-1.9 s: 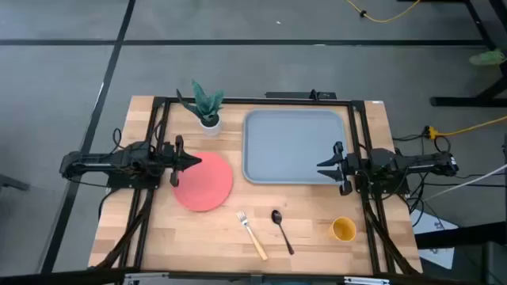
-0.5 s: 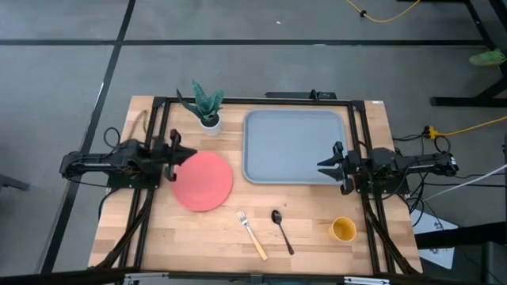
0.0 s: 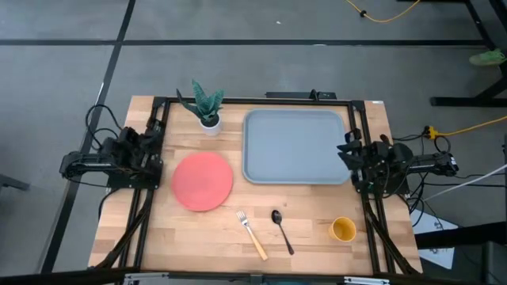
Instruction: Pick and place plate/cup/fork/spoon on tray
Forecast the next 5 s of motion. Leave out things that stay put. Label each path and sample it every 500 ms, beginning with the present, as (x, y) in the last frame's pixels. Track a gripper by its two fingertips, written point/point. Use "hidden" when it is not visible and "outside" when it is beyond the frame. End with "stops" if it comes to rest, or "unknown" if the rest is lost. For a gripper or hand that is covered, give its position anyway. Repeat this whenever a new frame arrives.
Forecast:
robot's left gripper: (164, 133)/(164, 133) (202, 135)/(202, 135) (220, 185)/(220, 185) (218, 208)/(218, 208) (222, 190)/(223, 193) (227, 195)/(227, 203) (230, 202)/(232, 210) (229, 207)/(230, 214) (221, 201)/(222, 208) (219, 202)/(221, 209) (215, 201)/(217, 207)
robot's right gripper: (339, 152)/(338, 146) (333, 142)/(333, 137) (326, 146)/(327, 141) (323, 149)/(323, 145) (321, 151)/(322, 146) (322, 150)/(322, 146) (321, 151)/(322, 146) stops

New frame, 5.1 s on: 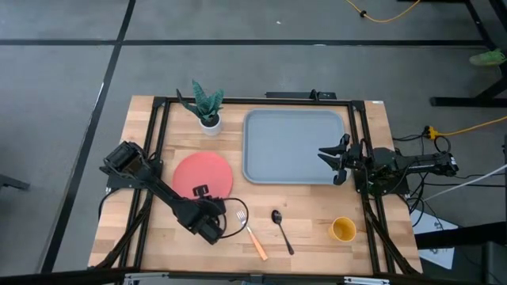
pink plate: (202, 181) (202, 180) (206, 174) (220, 176) (249, 163) (277, 150) (287, 149) stops
robot's left gripper: (214, 203)/(215, 209) (212, 202)/(213, 208) (213, 203)/(213, 203) (225, 196)/(225, 196) (248, 180)/(248, 180) (274, 167)/(274, 167) (285, 166)/(284, 166) (285, 166)/(285, 167) (284, 164)/(283, 165) (245, 183)/(245, 185) (227, 183)/(227, 185)
robot's right gripper: (319, 154)/(320, 149) (319, 154)/(319, 149) (319, 154)/(319, 149) (322, 150)/(322, 146) (323, 153)/(323, 148) (337, 159)/(335, 153) (337, 159)/(335, 153) (337, 159)/(335, 153) (334, 160)/(332, 154) (344, 162)/(341, 156) (350, 170)/(346, 163)

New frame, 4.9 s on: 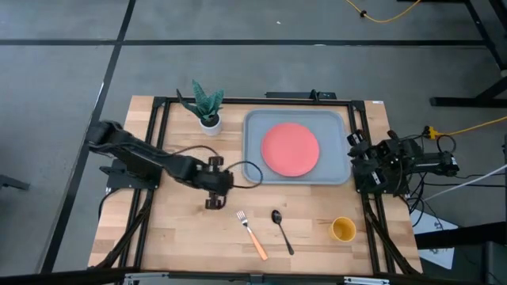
yellow cup: (342, 230) (342, 230) (342, 230) (342, 230) (342, 230) (342, 230) (342, 230) (342, 230) (342, 230) (337, 217) (318, 164)
robot's right gripper: (351, 161)/(348, 155) (343, 193)/(338, 188) (354, 226)/(351, 222) (349, 215)/(347, 210) (344, 210)/(342, 204) (345, 218)/(343, 212) (345, 219)/(343, 214) (344, 220)/(342, 215) (338, 222)/(337, 217) (338, 218)/(337, 218) (318, 164)/(318, 164)

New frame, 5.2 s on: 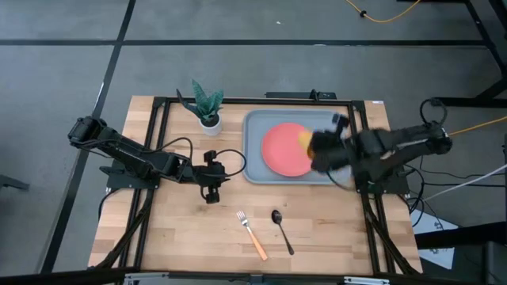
yellow cup: (311, 143) (322, 113) (329, 118) (331, 120) (331, 123) stops
robot's right gripper: (317, 134)/(317, 134) (326, 108)/(326, 108) (331, 116)/(331, 116) (333, 118)/(333, 118) (333, 122)/(333, 122) (335, 118)/(335, 118) (335, 119)/(335, 119) stops

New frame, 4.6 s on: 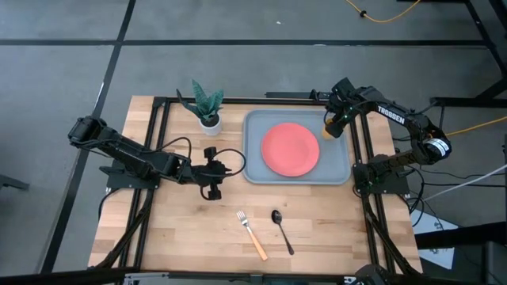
robot's right gripper: (336, 124)/(336, 124) (335, 123)/(335, 122) (335, 123)/(336, 123) (334, 124)/(336, 122) (334, 125)/(337, 122) (334, 124)/(336, 121) (336, 115)/(338, 112) (331, 118)/(333, 116) (326, 142)/(324, 140) (322, 162)/(320, 158) (322, 187)/(319, 183)

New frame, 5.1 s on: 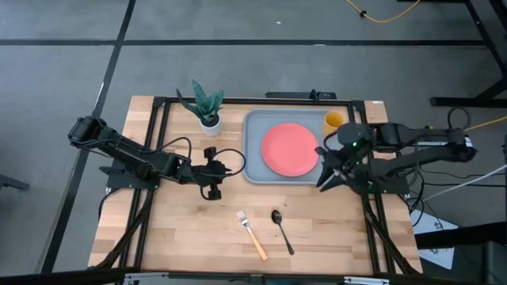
robot's right gripper: (321, 191)/(317, 187) (295, 191)/(294, 187) (299, 201)/(302, 198) (286, 221)/(288, 218) (283, 235)/(285, 233) (275, 230)/(278, 228) (279, 222)/(282, 219) (283, 229)/(287, 227) (282, 231)/(286, 228) (282, 232)/(286, 230) (286, 230)/(286, 229)

